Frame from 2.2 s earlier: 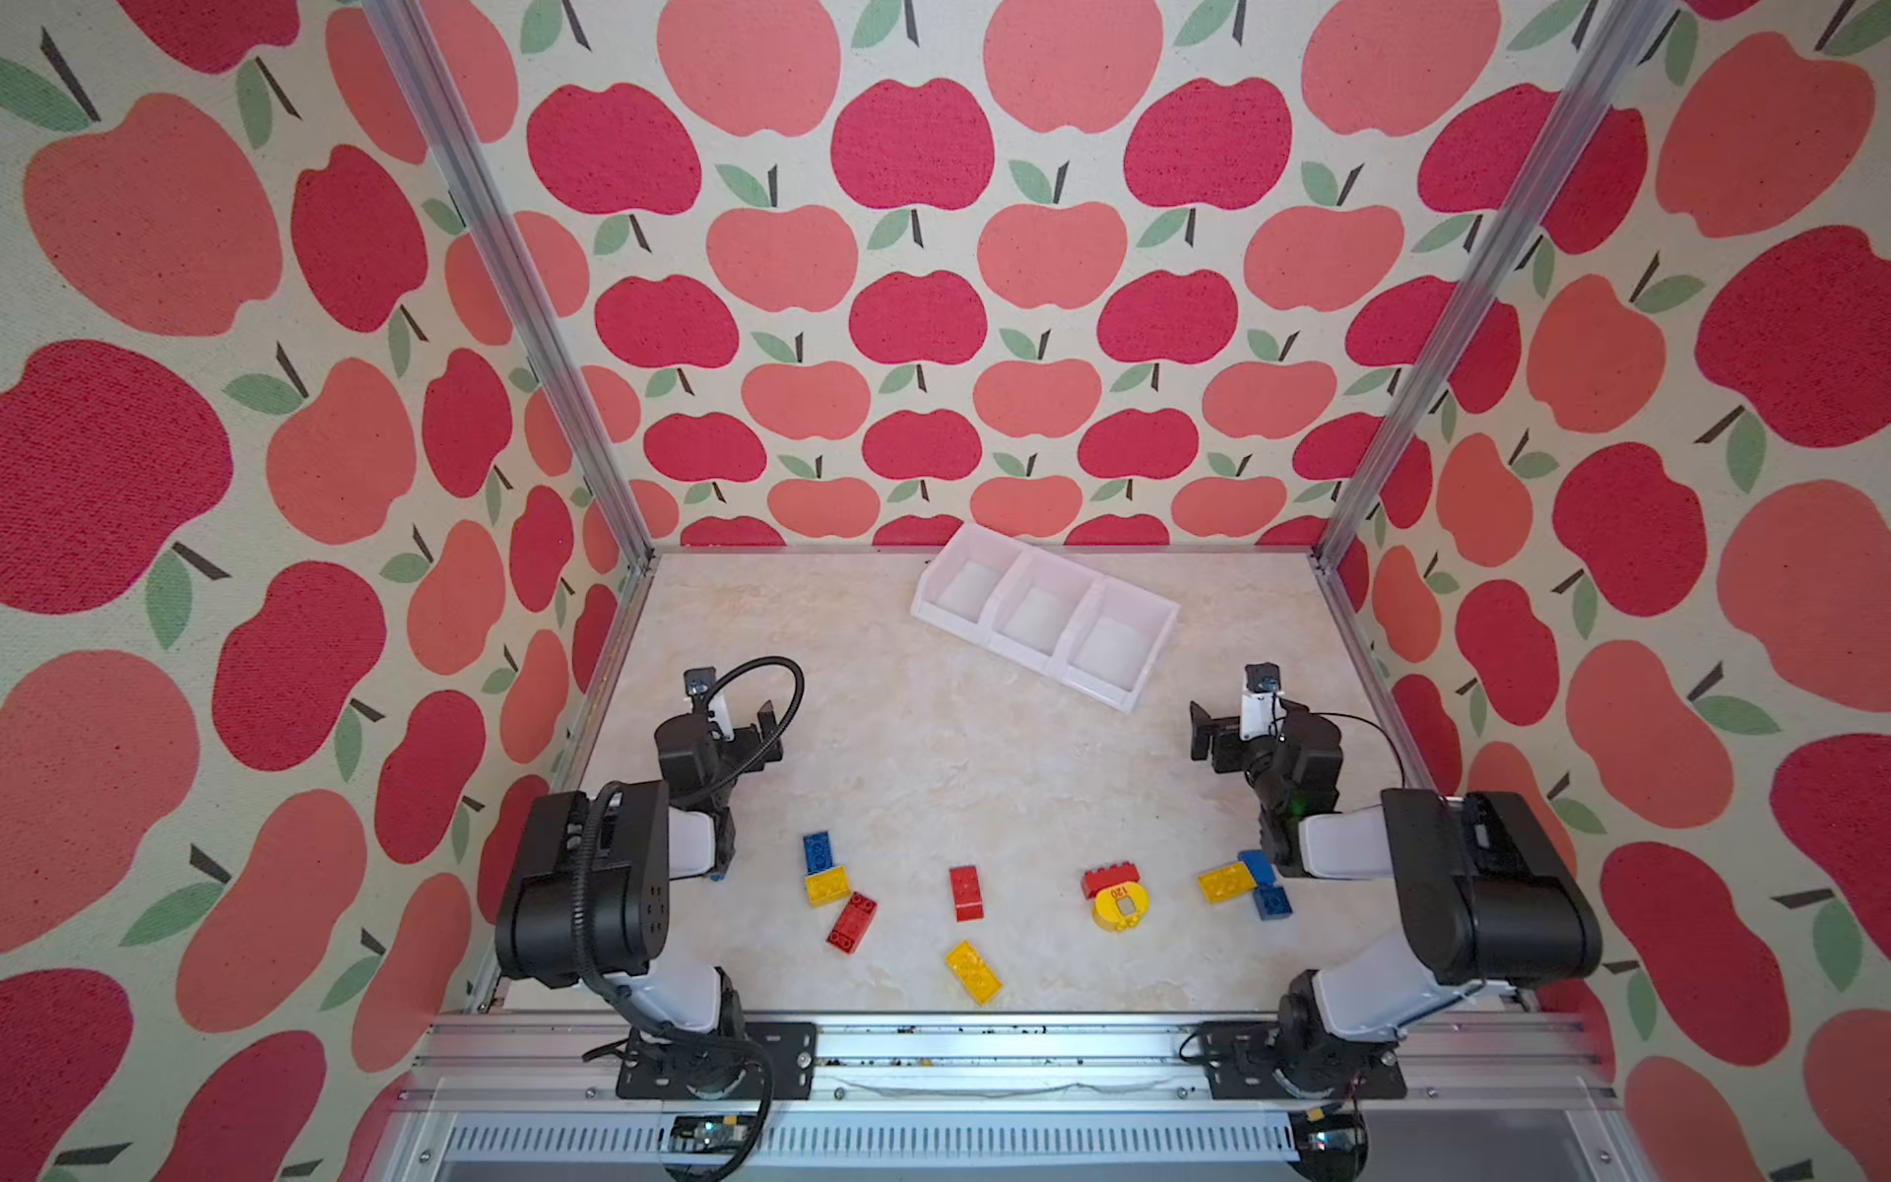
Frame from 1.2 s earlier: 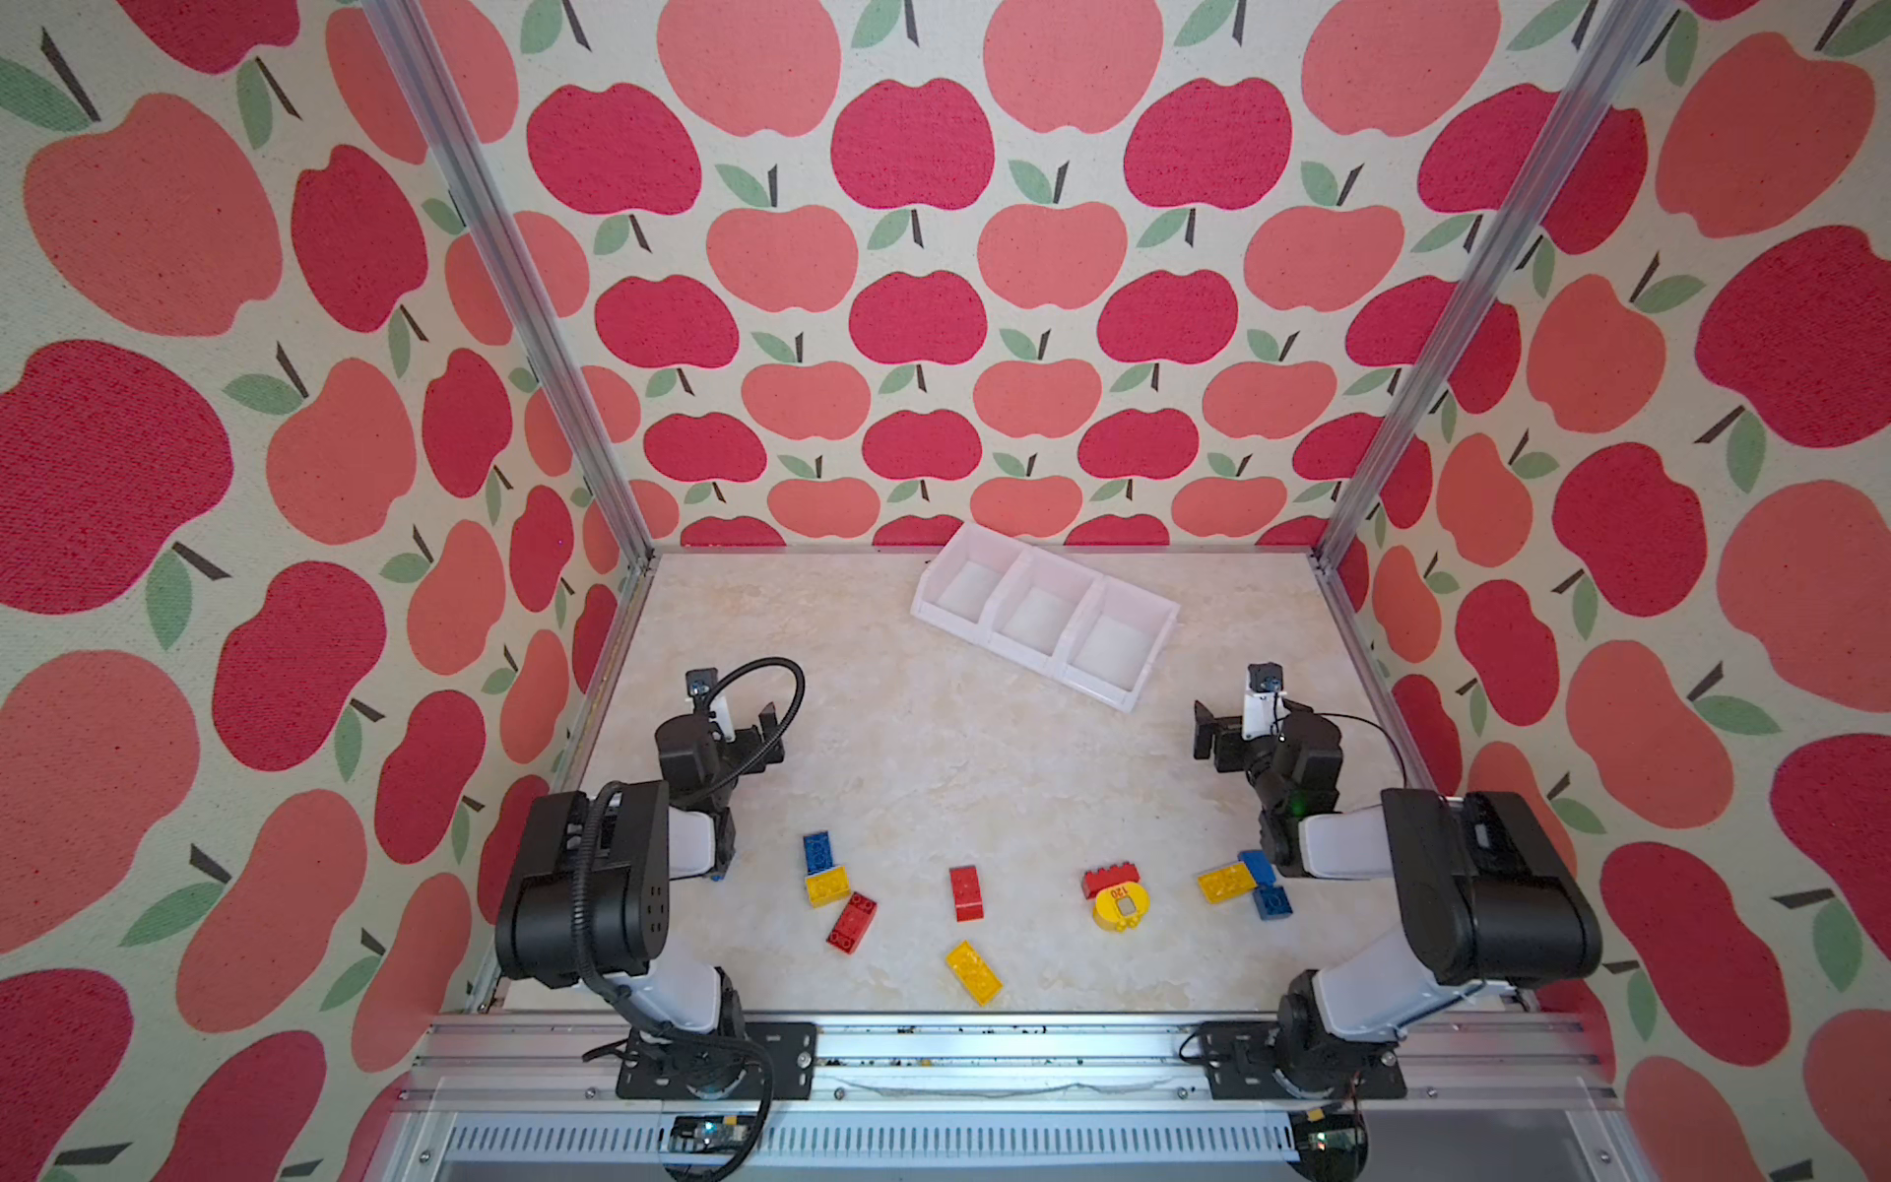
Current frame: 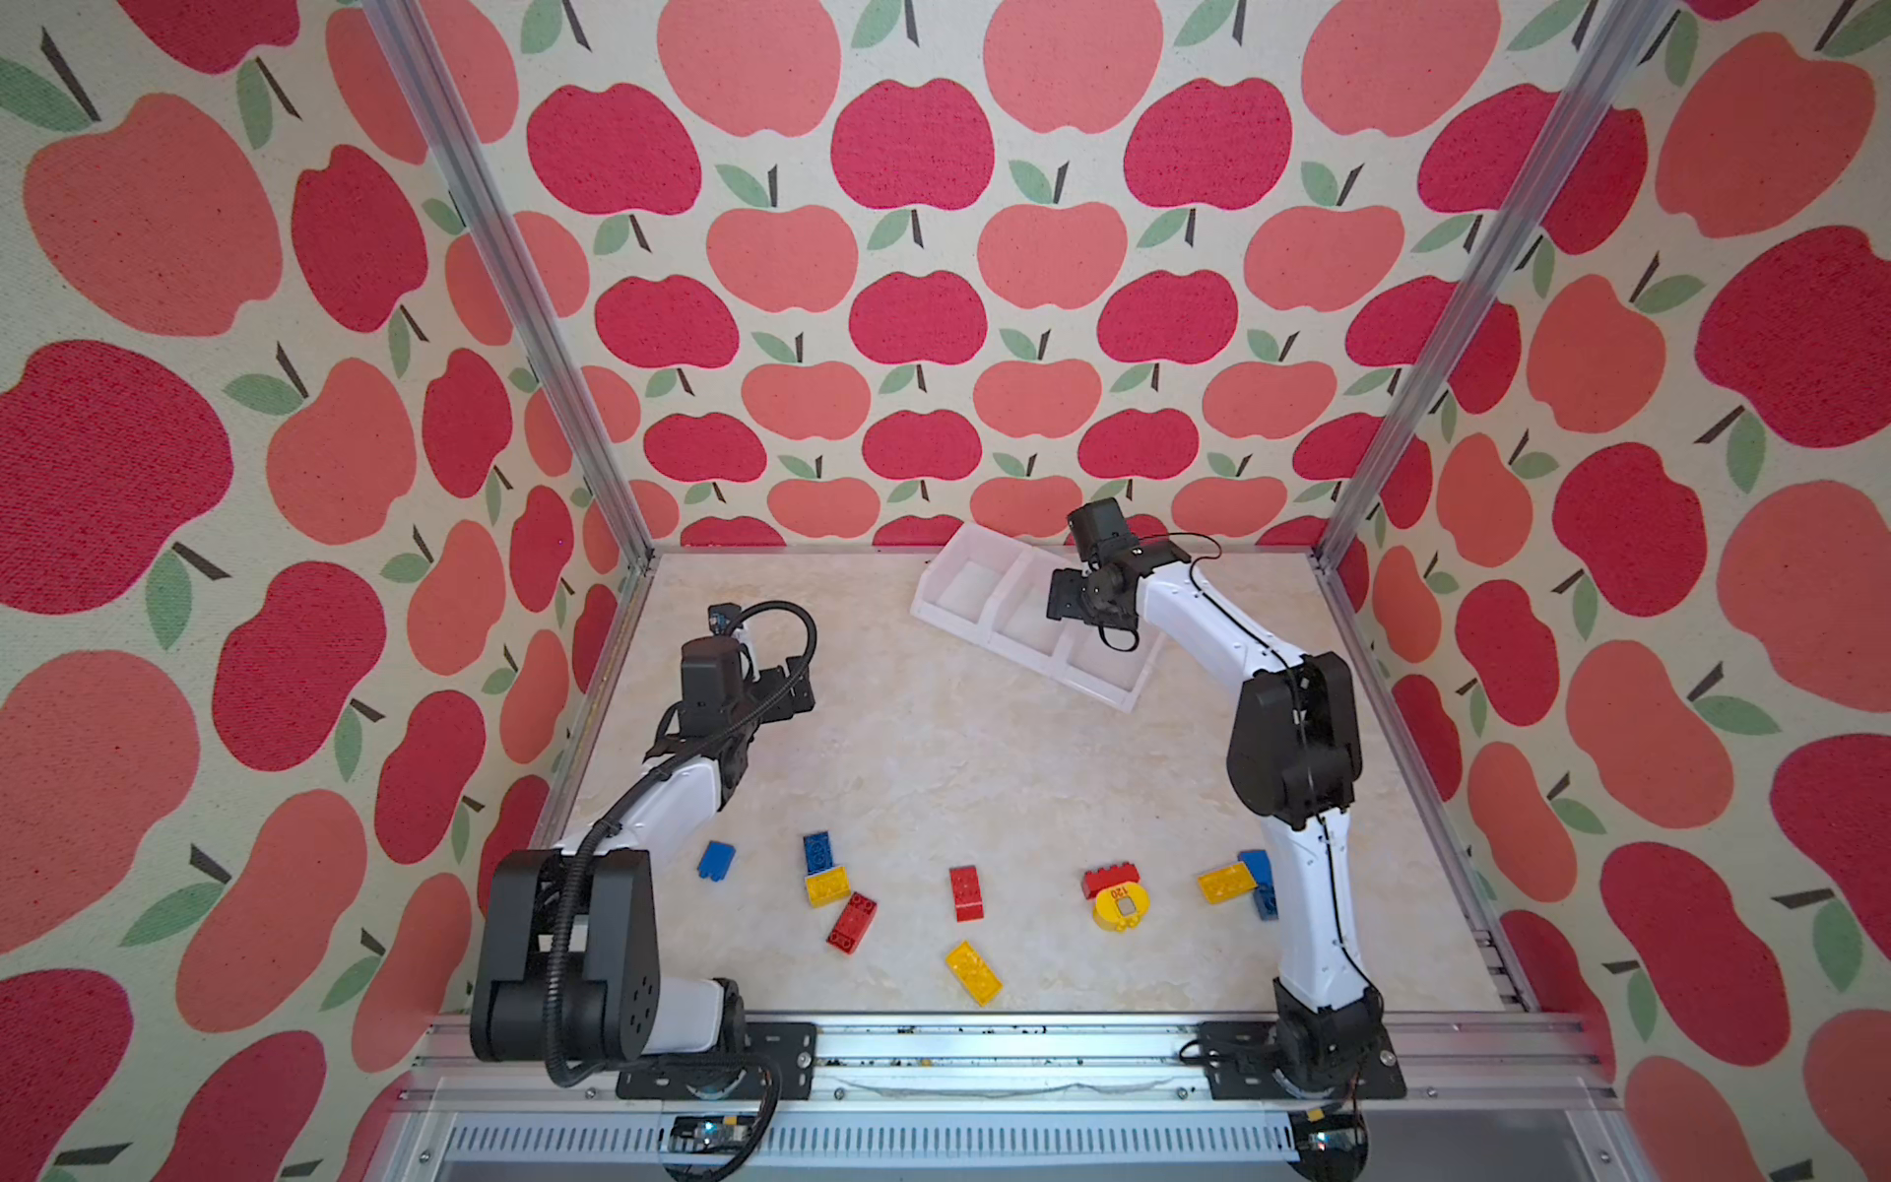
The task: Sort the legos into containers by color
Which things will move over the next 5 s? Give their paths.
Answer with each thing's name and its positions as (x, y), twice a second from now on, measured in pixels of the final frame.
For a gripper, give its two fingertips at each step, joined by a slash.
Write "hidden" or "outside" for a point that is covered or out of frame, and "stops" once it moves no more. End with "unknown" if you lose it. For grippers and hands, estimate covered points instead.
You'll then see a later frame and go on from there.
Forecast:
white three-compartment tray: (1043, 615) (1043, 615) (1022, 642) (998, 678) (986, 704) stops
yellow rectangular brick: (1226, 881) (1226, 881) (1226, 881) (1226, 881) (1226, 881) (1226, 881) (1226, 881) (1226, 881) (1226, 881) (1226, 881) (1161, 824)
left gripper: (765, 683)/(804, 674) (765, 683)/(804, 674) (767, 689)/(806, 679) (771, 698)/(809, 687) (762, 726)/(800, 715) (761, 741)/(802, 729) (769, 748)/(811, 736) (783, 752)/(824, 742) stops
right gripper: (1052, 609)/(1081, 615) (1058, 624)/(1078, 629) (1046, 646)/(1065, 651) (1021, 684)/(1042, 687) (1009, 717)/(1032, 718) (1033, 730)/(1069, 732) (1115, 786)/(1156, 803) (1182, 845)/(1226, 884) (1198, 856)/(1241, 905) (1203, 859)/(1234, 901) (1140, 812)/(1167, 837)

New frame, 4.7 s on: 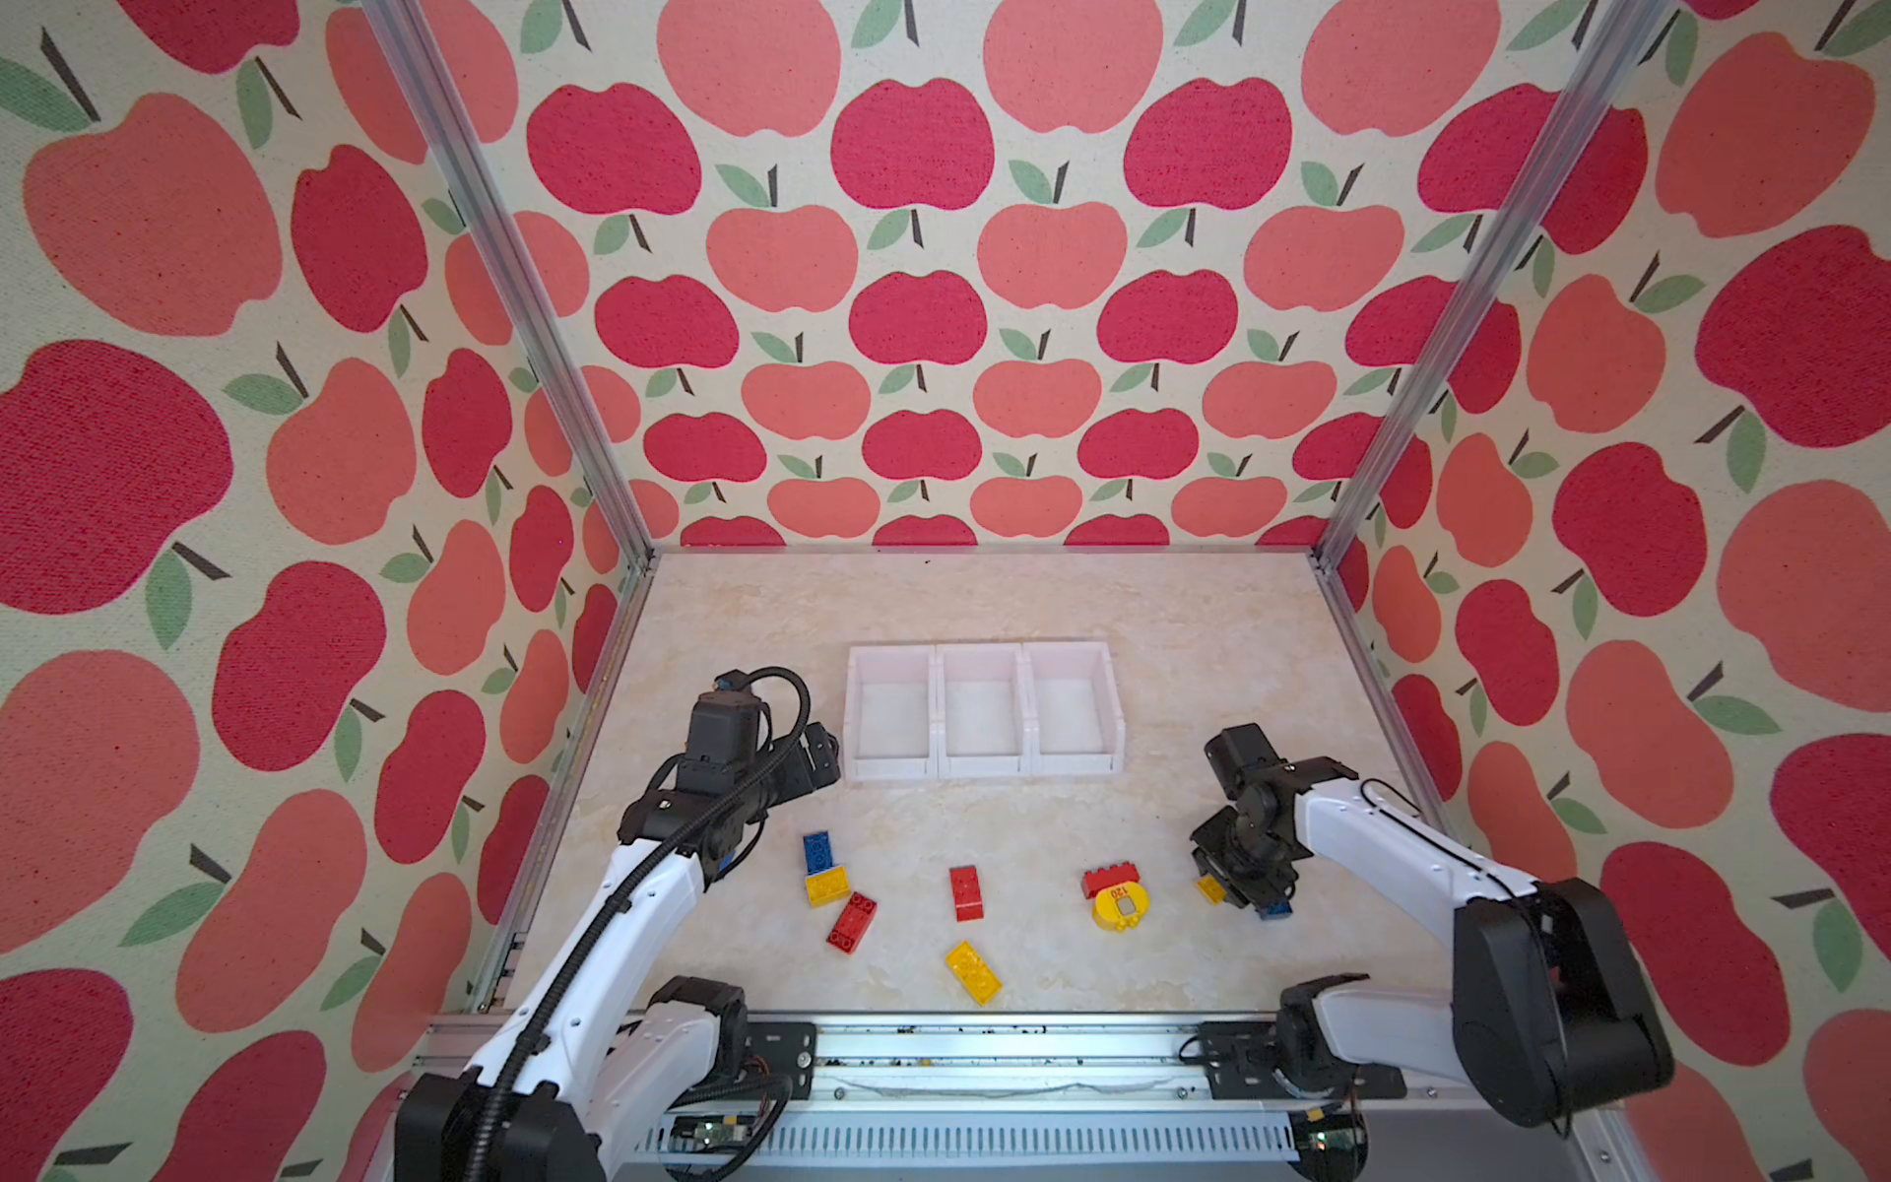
yellow rectangular brick: (1226, 881) (1117, 786) (1028, 735) (982, 734) (963, 733) stops
left gripper: (792, 756)/(833, 748) (792, 756)/(833, 748) (791, 759)/(832, 750) (787, 766)/(829, 757) (767, 765)/(807, 752) (731, 758)/(770, 739) (698, 766)/(739, 743) (689, 768)/(728, 745) (696, 764)/(722, 745) (706, 758)/(732, 742) (752, 728)/(779, 718)
right gripper: (1206, 863)/(1229, 898) (1097, 778)/(1126, 796) (1010, 730)/(1042, 738) (972, 724)/(1003, 730) (965, 722)/(998, 726) (978, 724)/(1018, 724) (1005, 736)/(1046, 736) (1029, 734)/(1071, 734) (1039, 728)/(1080, 728) (1049, 738)/(1090, 738) (1071, 757)/(1113, 761)

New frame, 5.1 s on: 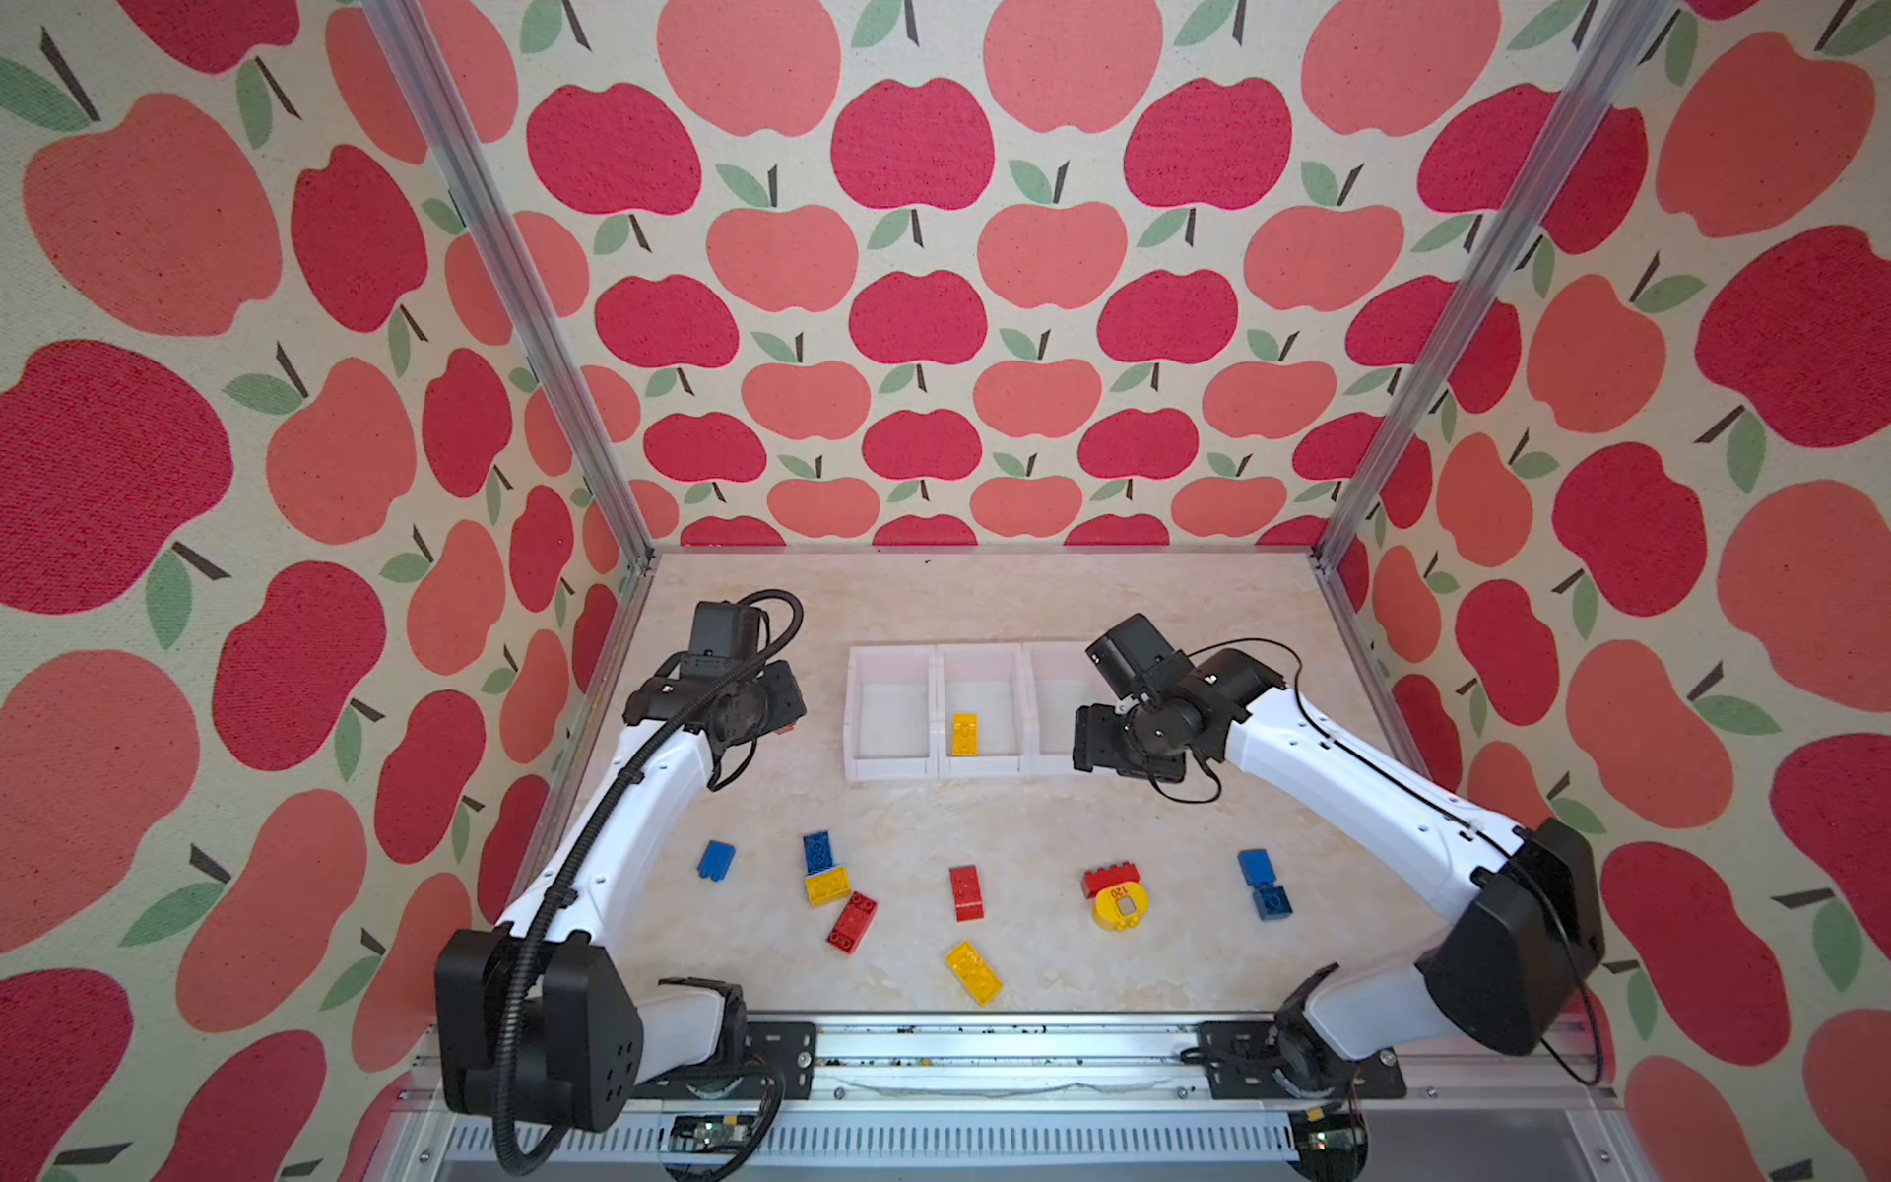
left gripper: (768, 718)/(795, 709) (863, 709)/(887, 706) (875, 709)/(901, 709) (876, 714)/(904, 713) (877, 719)/(906, 717) (871, 716)/(907, 712) (863, 718)/(901, 712) (860, 723)/(899, 717) (855, 724)/(893, 718) (849, 732)/(887, 723) (843, 741)/(881, 732)
right gripper: (1078, 762)/(1120, 768) (1090, 762)/(1132, 768) (1108, 768)/(1149, 774) (1114, 768)/(1156, 775) (1121, 768)/(1162, 777) (1162, 789)/(1204, 801) (1220, 821)/(1265, 839) (1215, 829)/(1262, 847) (1212, 838)/(1257, 856) stops

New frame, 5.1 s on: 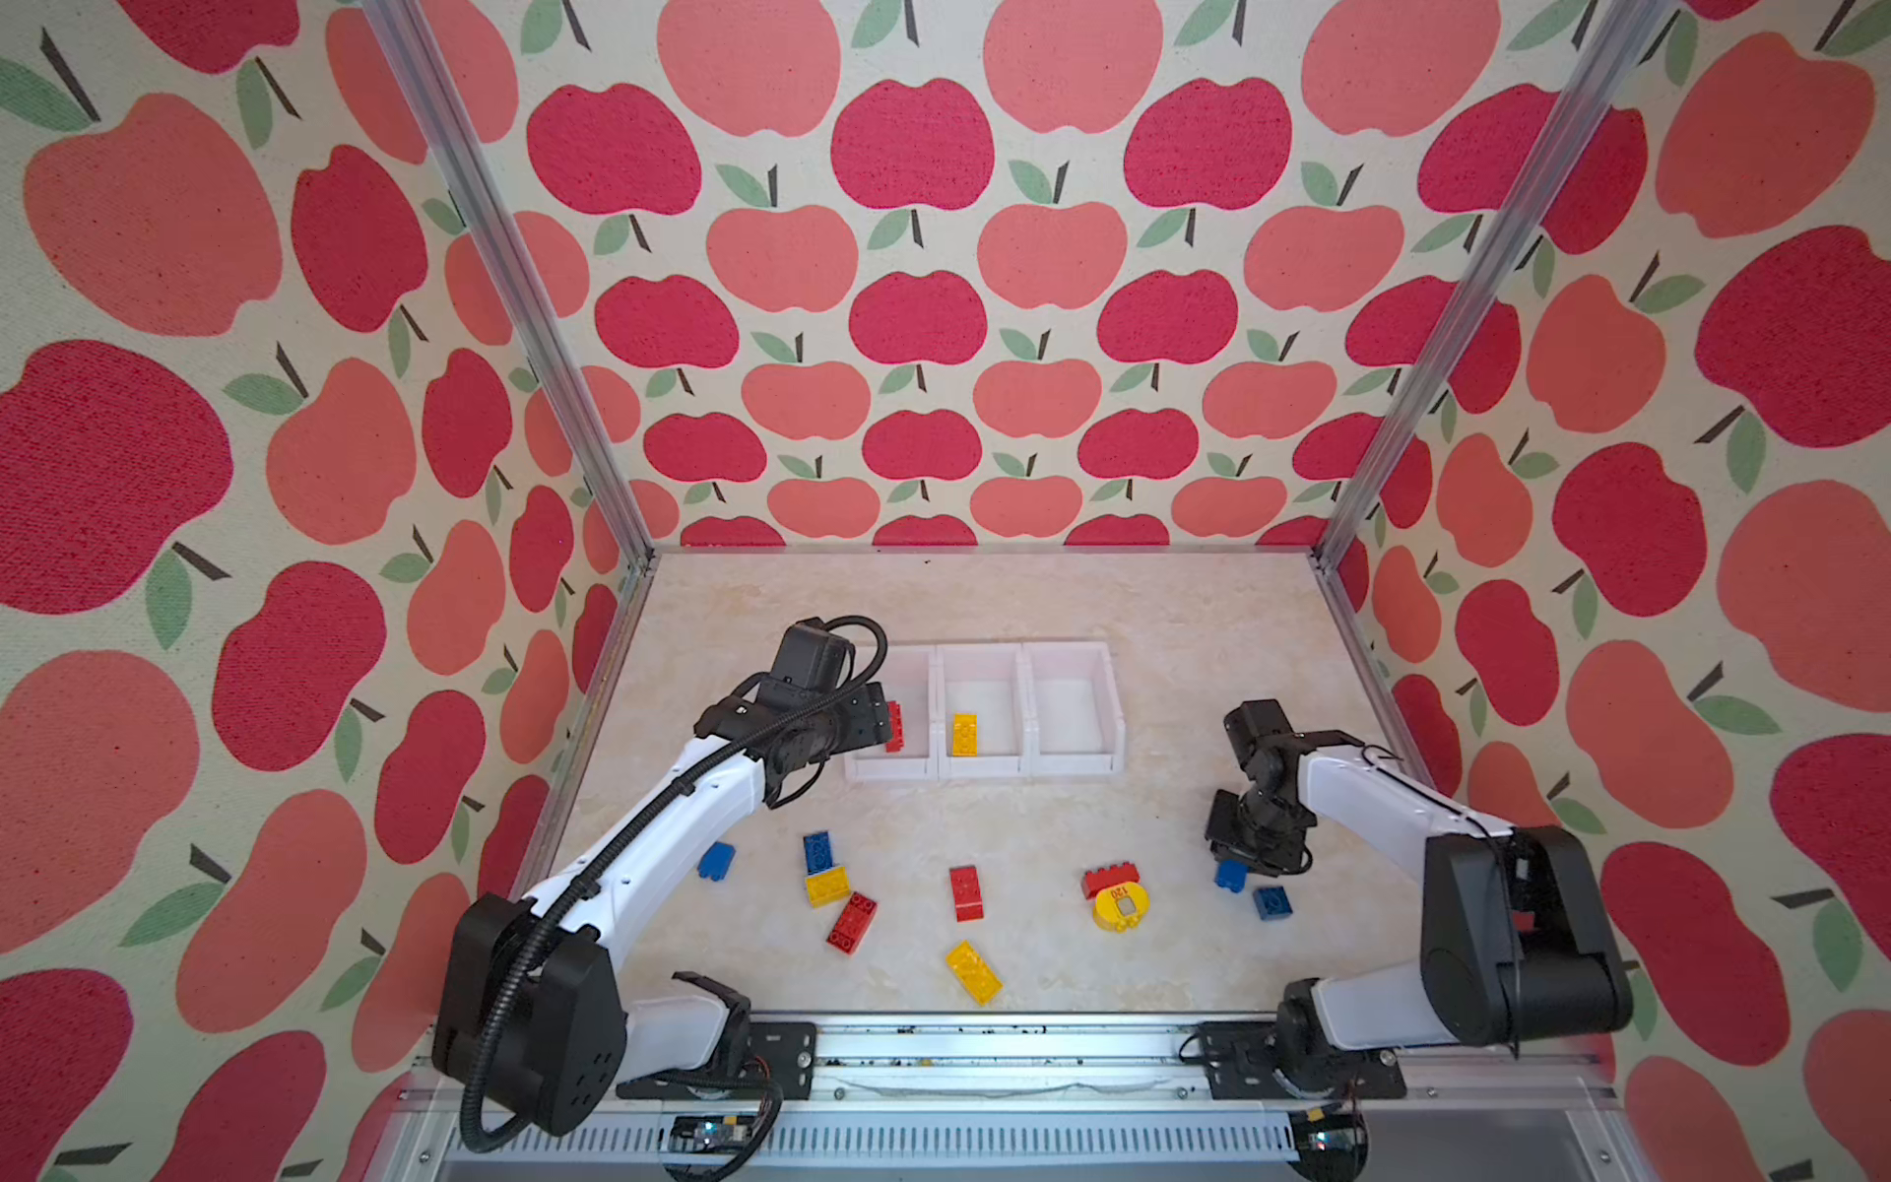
small blue brick: (1229, 872) (1220, 842) (1129, 733) (1085, 717) (1073, 724) (1073, 724) hidden hidden (1073, 724) stops
left gripper: (842, 742)/(880, 733) (827, 751)/(866, 739) (813, 765)/(851, 754) stops
right gripper: (1214, 851)/(1247, 866) (1209, 821)/(1241, 836) (1117, 718)/(1146, 727) (1066, 700)/(1103, 704) (1046, 703)/(1090, 706) (1048, 708)/(1093, 711) (1065, 753)/(1110, 755) (1072, 842)/(1122, 831) (1079, 915)/(1133, 894) (1085, 926)/(1140, 903) (1092, 928)/(1144, 907)

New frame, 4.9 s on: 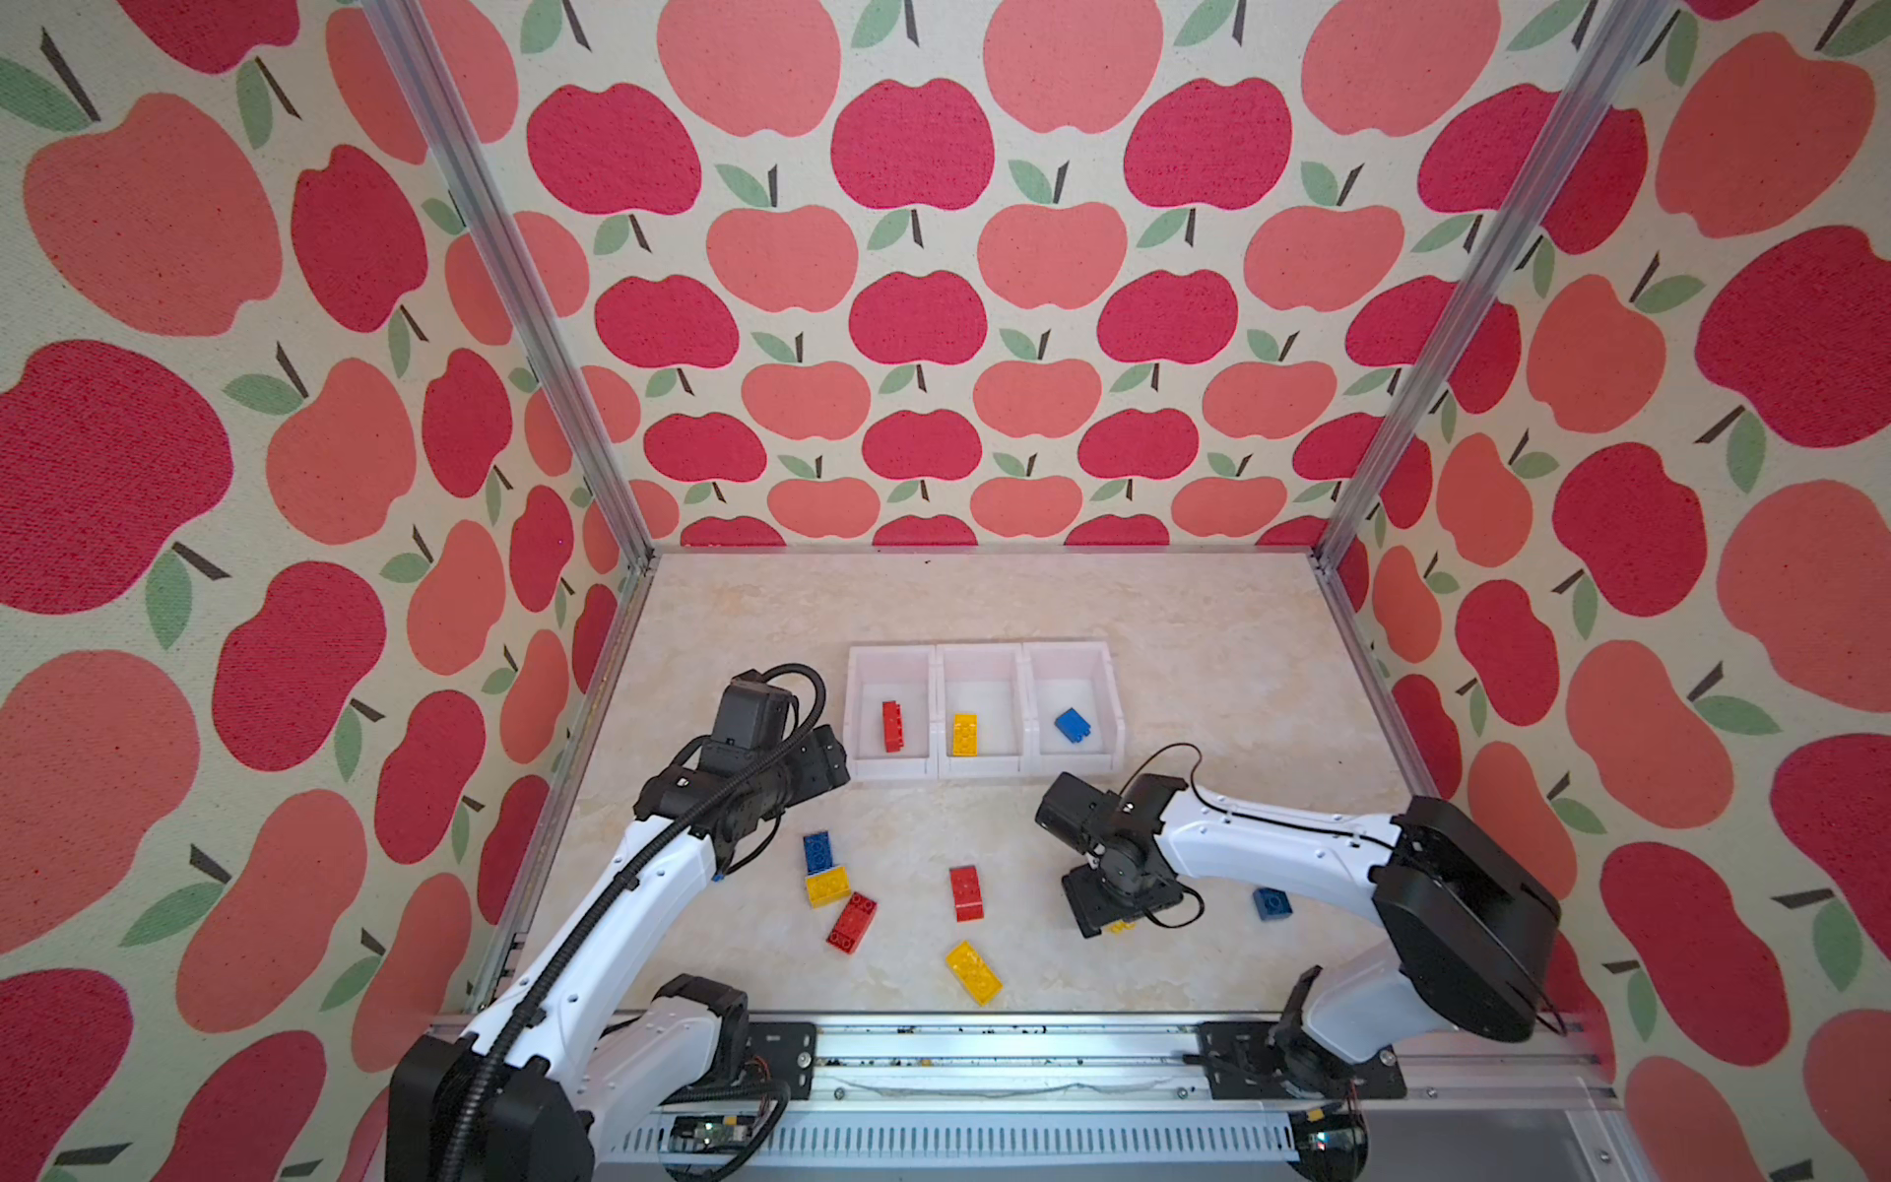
round yellow piece: (1120, 904) (1123, 907) hidden (1016, 748) (987, 686) (972, 689) (981, 683) hidden hidden hidden (981, 683)
left gripper: (804, 777)/(842, 765) (804, 777)/(842, 765) (804, 780)/(842, 768) (801, 786)/(839, 774) (795, 795)/(833, 783) (792, 804)/(830, 792) (792, 810)/(830, 798) (813, 857)/(854, 848) (821, 881)/(865, 878) (830, 906)/(876, 908) (842, 925)/(883, 928)
right gripper: (1090, 928)/(1143, 907) (1096, 928)/(1146, 907) (1067, 875)/(1117, 857) (993, 765)/(1040, 751) (963, 694)/(1008, 686) (949, 686)/(996, 680) (949, 686)/(1004, 680) (963, 712)/(1016, 703) (984, 734)/(1036, 727) (1005, 756)/(1056, 750) (1022, 774)/(1073, 768)

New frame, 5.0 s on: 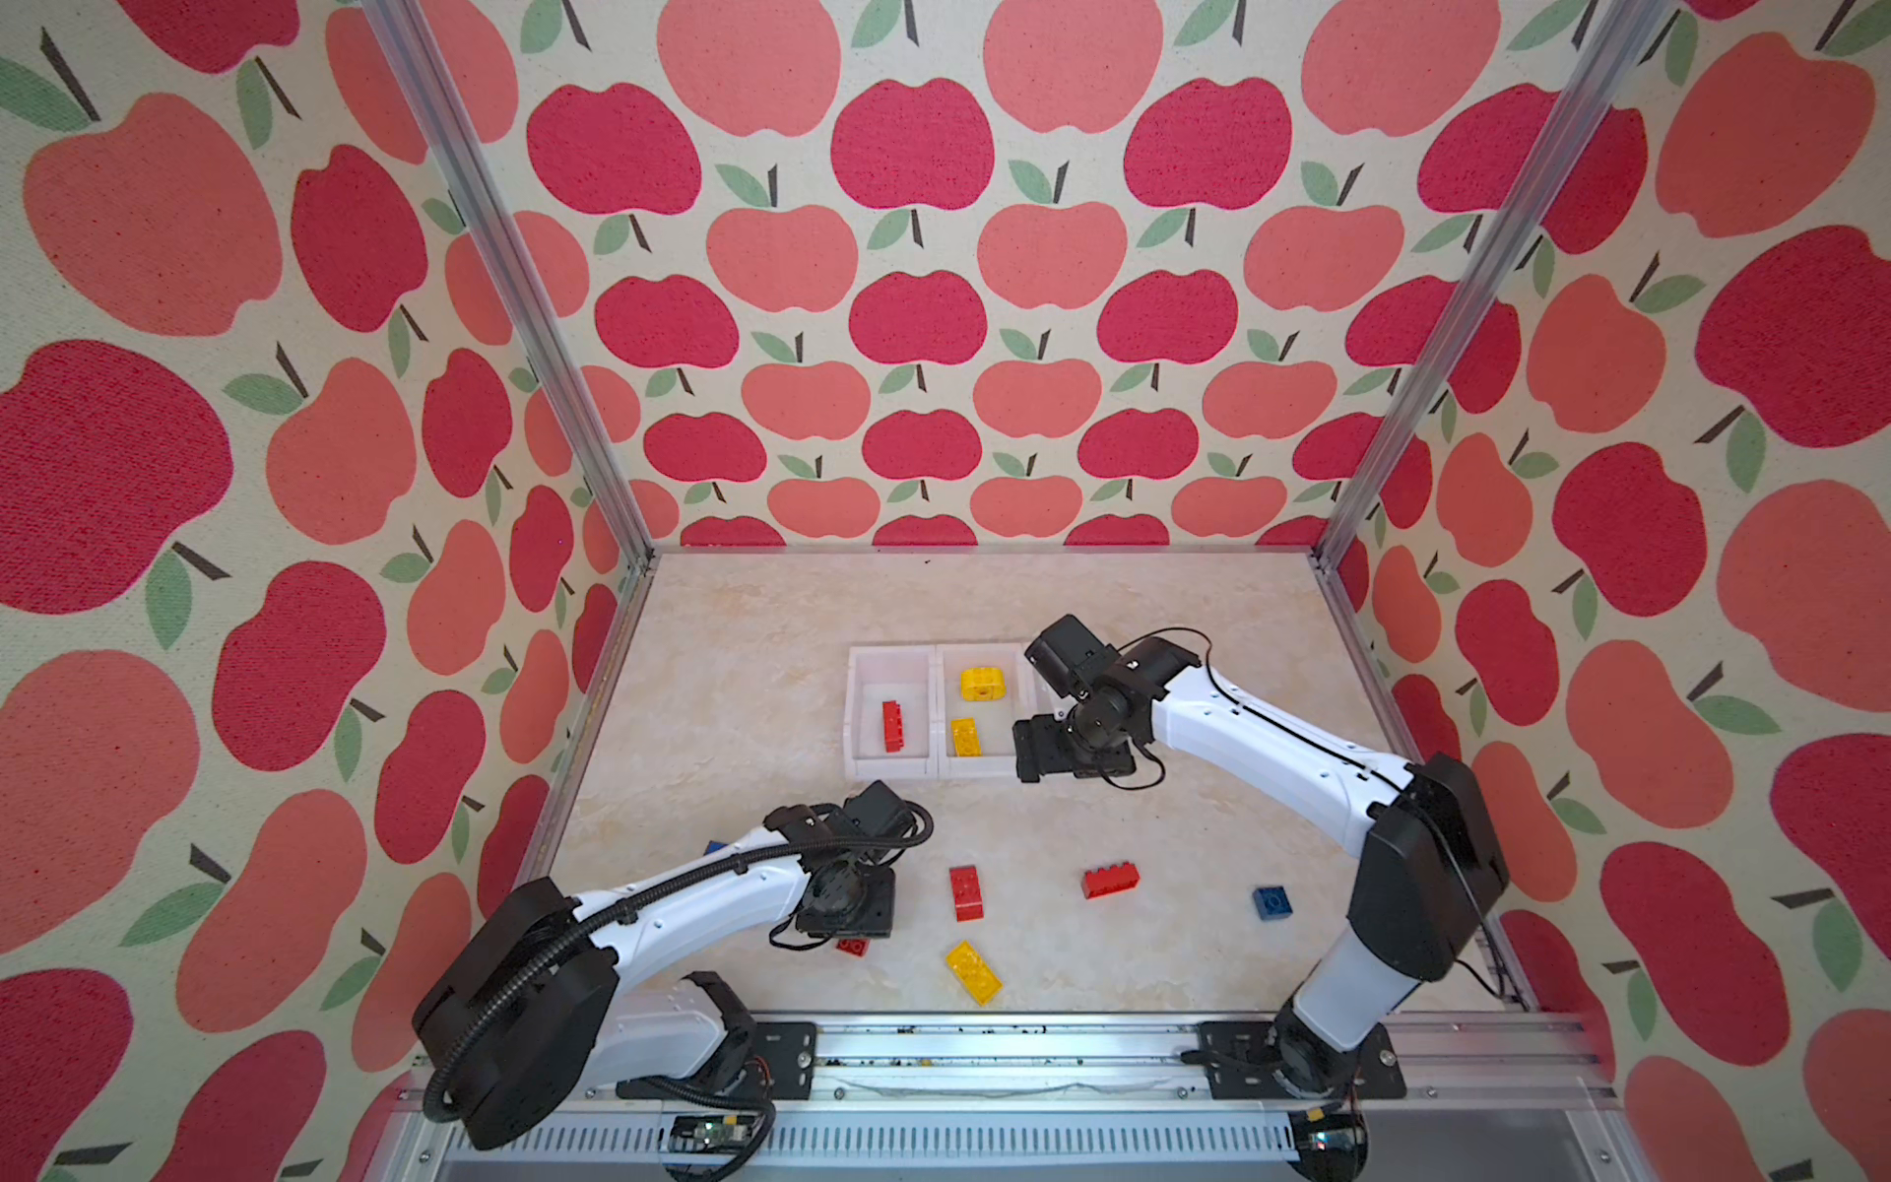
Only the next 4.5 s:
red rectangular brick: (860, 928) (869, 901) (878, 830) (870, 746) (873, 736) stops
left gripper: (842, 925)/(883, 928) (851, 906)/(889, 906) (860, 842)/(898, 839) (853, 750)/(891, 748) (857, 734)/(893, 733) (862, 719)/(900, 719) (869, 708)/(911, 708) (867, 712)/(912, 711) (861, 725)/(905, 724) (854, 739)/(898, 737)
right gripper: (1022, 774)/(1073, 768) (1034, 780)/(1084, 775) (1043, 780)/(1093, 777) (1040, 777)/(1090, 774) (1040, 775)/(1090, 772) (1041, 775)/(1091, 772) (1042, 777)/(1093, 774) (1054, 794)/(1103, 800) (1071, 821)/(1118, 844) (1089, 849)/(1134, 887)

